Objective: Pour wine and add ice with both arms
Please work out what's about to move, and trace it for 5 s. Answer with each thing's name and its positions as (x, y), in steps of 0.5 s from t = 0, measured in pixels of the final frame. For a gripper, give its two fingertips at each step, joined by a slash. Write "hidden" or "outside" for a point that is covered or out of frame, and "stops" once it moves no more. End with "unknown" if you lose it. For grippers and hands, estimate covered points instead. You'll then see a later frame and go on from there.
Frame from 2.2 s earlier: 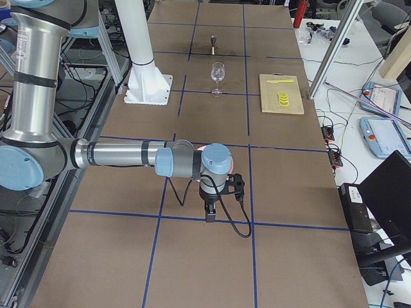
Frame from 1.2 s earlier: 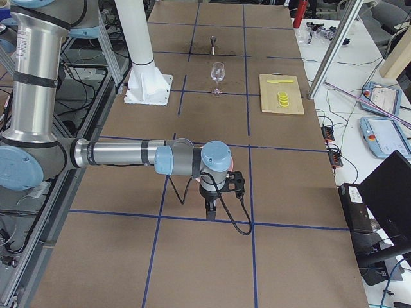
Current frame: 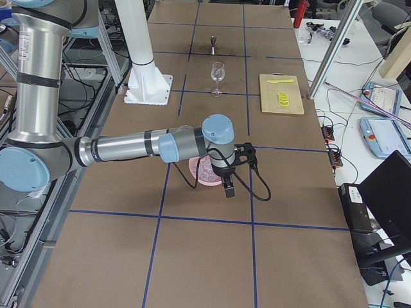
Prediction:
robot's left gripper: outside outside (249, 6)/(243, 11) (239, 19)/(234, 24) (227, 31)/(222, 36) (219, 37)/(215, 43) (216, 41)/(212, 47) (215, 45)/(212, 51) (215, 47)/(213, 51) stops

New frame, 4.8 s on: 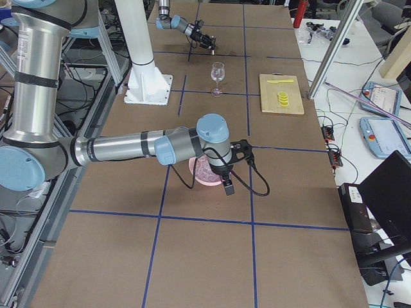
steel jigger: (213, 45) (213, 45) (214, 43) (214, 40) (215, 41) (216, 44) (217, 47) (218, 50) (219, 53) (220, 54) (222, 53)
robot's left gripper: (215, 48)/(214, 51) (215, 49)/(214, 50) (216, 47)/(215, 48) (216, 42)/(215, 44) (217, 43)/(216, 45) (220, 47)/(218, 49) (221, 50)/(219, 53) (219, 56)/(217, 59) (221, 59)/(219, 61) (224, 57)/(222, 60) (226, 57)/(224, 60)
robot's right gripper: (223, 172)/(230, 192) (223, 172)/(230, 192) (223, 172)/(230, 192) (222, 173)/(229, 193) (222, 173)/(228, 193) (221, 174)/(228, 194) (221, 175)/(227, 195) (219, 177)/(225, 198) stops

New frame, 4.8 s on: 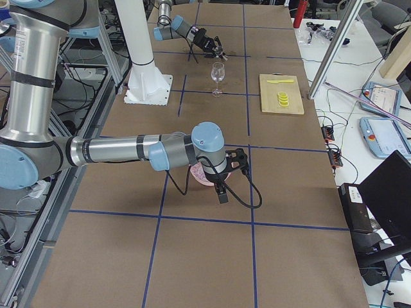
steel jigger: (222, 53) (223, 53) (225, 52) (226, 51) (227, 50) (227, 51) (226, 50) (225, 49) (225, 48) stops
robot's left gripper: (225, 57)/(223, 60) (228, 57)/(226, 60) (231, 53)/(229, 56) (232, 52)/(231, 55) (233, 53)/(231, 56) (231, 53)/(230, 56) (230, 53)/(228, 56) (230, 53)/(228, 56) (229, 53)/(228, 56) (229, 47)/(228, 51) (230, 47)/(228, 50)

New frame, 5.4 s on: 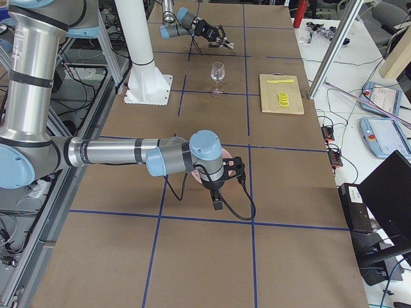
steel jigger: (225, 43) (224, 40) (222, 38) (221, 37) (219, 39) (218, 42) (217, 43) stops
robot's left gripper: (229, 45)/(228, 48) (226, 38)/(224, 41) (224, 37)/(222, 39) (224, 41)/(222, 42) (225, 41)/(224, 42) (221, 45)/(220, 46) (218, 48)/(217, 49) stops

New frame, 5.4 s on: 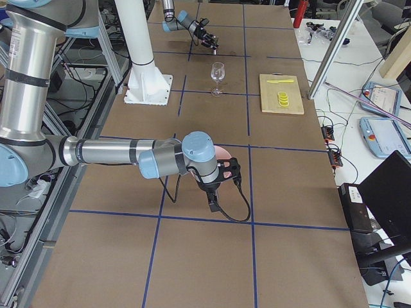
robot's left gripper: (218, 49)/(216, 51) (219, 46)/(215, 50) (221, 38)/(217, 44) (223, 33)/(217, 38) (230, 27)/(223, 34) (246, 18)/(239, 27) outside/(252, 6) outside outside outside/(232, 1) outside/(233, 1)
robot's right gripper: (213, 186)/(216, 208) (213, 185)/(216, 207) (213, 185)/(217, 207) (213, 186)/(216, 207) (213, 186)/(216, 208) (213, 185)/(217, 207) (213, 185)/(217, 207) (213, 185)/(217, 207) (216, 174)/(219, 195) (217, 155)/(218, 174) (214, 153)/(215, 169)

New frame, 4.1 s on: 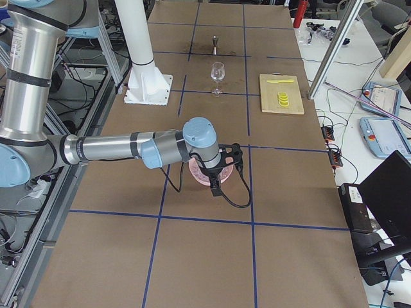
clear ice cube: hidden hidden (207, 170) (207, 170) (207, 170) (207, 170) (214, 154) (223, 136) (222, 112) (220, 89) (218, 66)
robot's right gripper: (216, 171)/(219, 192) (217, 153)/(218, 172) (213, 154)/(214, 170) (211, 160)/(212, 172) (209, 164)/(210, 173) (209, 166)/(209, 171) (210, 160)/(211, 163) (221, 135)/(222, 139) (228, 102)/(228, 105) (221, 74)/(221, 77) (218, 64)/(218, 67)

